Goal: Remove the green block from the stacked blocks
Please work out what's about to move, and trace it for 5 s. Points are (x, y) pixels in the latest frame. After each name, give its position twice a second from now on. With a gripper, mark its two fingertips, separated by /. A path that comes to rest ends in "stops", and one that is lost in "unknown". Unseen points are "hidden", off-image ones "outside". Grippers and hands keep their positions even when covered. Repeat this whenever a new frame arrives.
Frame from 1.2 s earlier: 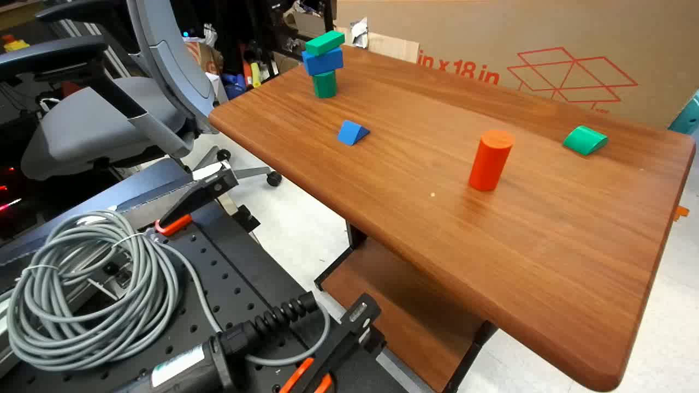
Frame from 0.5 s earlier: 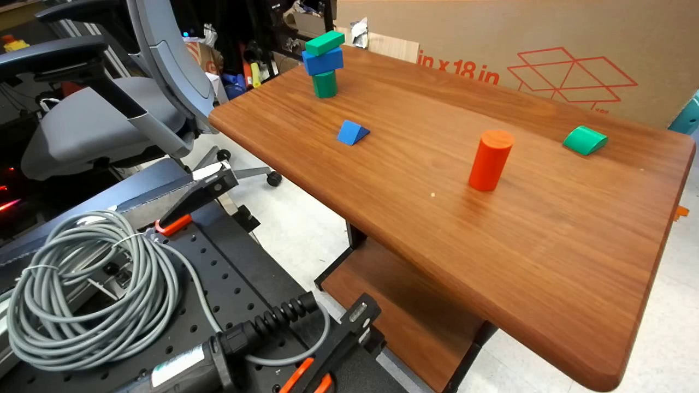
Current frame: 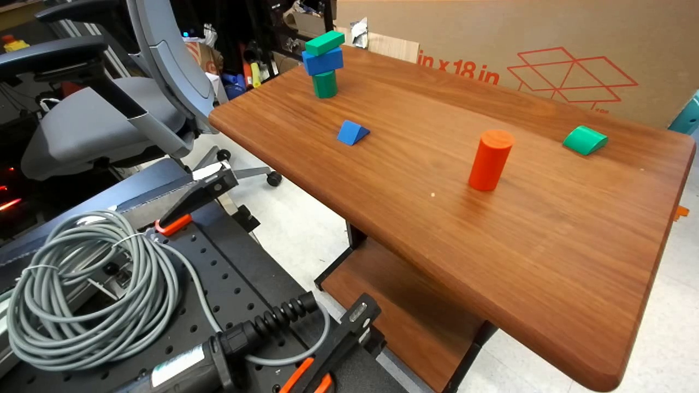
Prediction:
green rectangular block: (324, 43) (324, 43) (324, 43) (324, 43) (324, 43) (324, 43) (327, 43) (329, 43) (336, 24) (348, 3) (411, 0)
black robot gripper: outside outside outside outside (299, 8)/(332, 17) (306, 22)/(341, 29) (313, 30)/(339, 38) (320, 38)/(335, 47) (328, 21)/(341, 31) (335, 0)/(349, 10) outside

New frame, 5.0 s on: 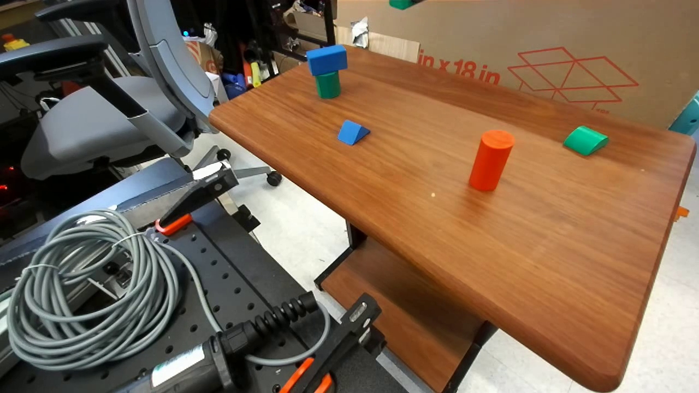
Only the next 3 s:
green rectangular block: (411, 0) (428, 51) (442, 97) (443, 106) stops

